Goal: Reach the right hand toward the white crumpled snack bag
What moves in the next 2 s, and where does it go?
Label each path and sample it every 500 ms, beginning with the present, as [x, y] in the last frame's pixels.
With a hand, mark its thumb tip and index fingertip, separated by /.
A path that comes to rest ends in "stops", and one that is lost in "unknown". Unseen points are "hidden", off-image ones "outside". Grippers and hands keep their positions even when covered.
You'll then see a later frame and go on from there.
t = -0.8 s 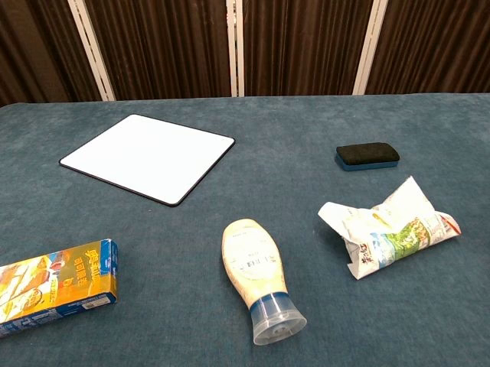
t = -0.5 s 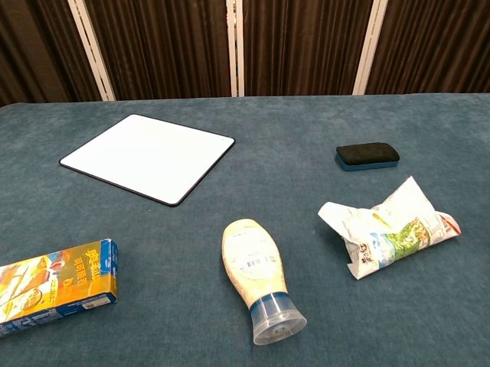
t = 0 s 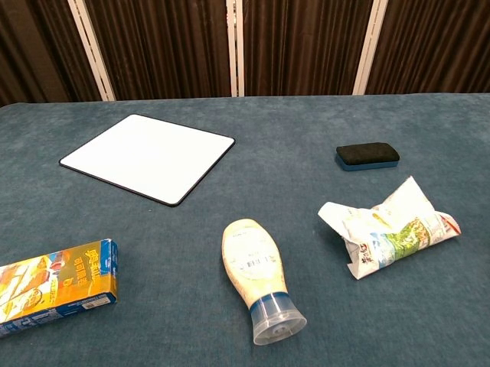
right robot hand: outside outside [461, 238]/[405, 198] [437, 251]/[388, 217] [438, 256]/[388, 222]

